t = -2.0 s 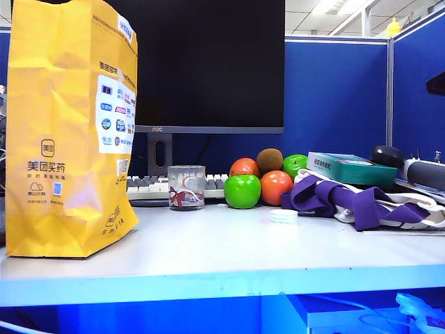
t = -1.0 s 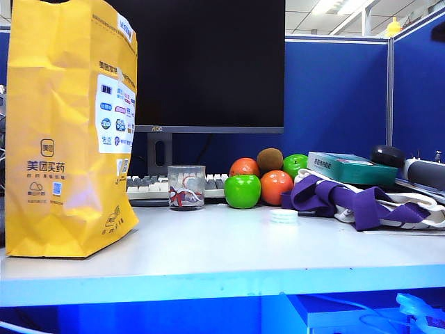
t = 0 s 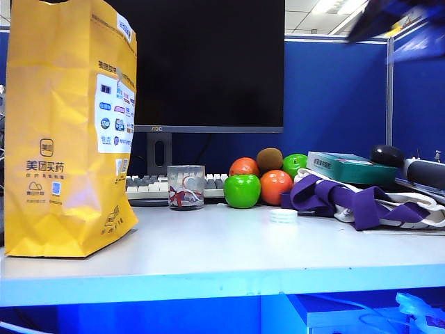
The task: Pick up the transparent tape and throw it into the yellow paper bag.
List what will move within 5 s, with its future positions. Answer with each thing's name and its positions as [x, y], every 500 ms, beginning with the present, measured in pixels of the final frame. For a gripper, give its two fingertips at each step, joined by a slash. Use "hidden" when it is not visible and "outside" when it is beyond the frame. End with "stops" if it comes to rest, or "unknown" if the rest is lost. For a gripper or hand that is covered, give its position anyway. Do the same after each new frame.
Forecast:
transparent tape roll: [284, 216] [284, 216] [284, 216] [284, 216] [284, 216] [284, 216] [278, 191] [268, 142] [243, 42] hidden hidden
robot's left gripper: outside [201, 27]/[245, 16] [239, 55]/[286, 35] [231, 71]/[278, 48] [227, 75]/[275, 52] [222, 79]/[271, 56] [220, 80]/[269, 57] outside outside outside outside
robot's right gripper: [345, 44]/[389, 59] [299, 110]/[335, 121] [281, 167]/[316, 176] [265, 187]/[300, 189] [268, 205]/[303, 204] [269, 219]/[304, 216] [278, 222]/[296, 220] [262, 156]/[277, 156] [234, 32]/[248, 41] outside outside

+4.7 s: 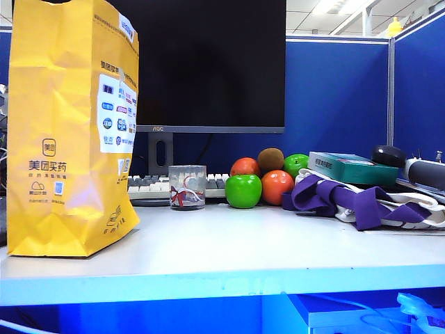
robot's right gripper: outside outside outside outside outside outside outside outside outside [423, 29]/outside [429, 33]/outside

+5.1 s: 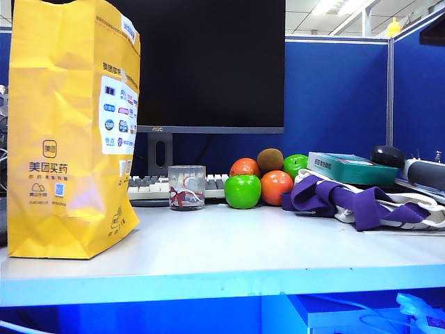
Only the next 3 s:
robot's right gripper: [429, 35]/outside [429, 59]/outside [444, 43]/outside outside stops

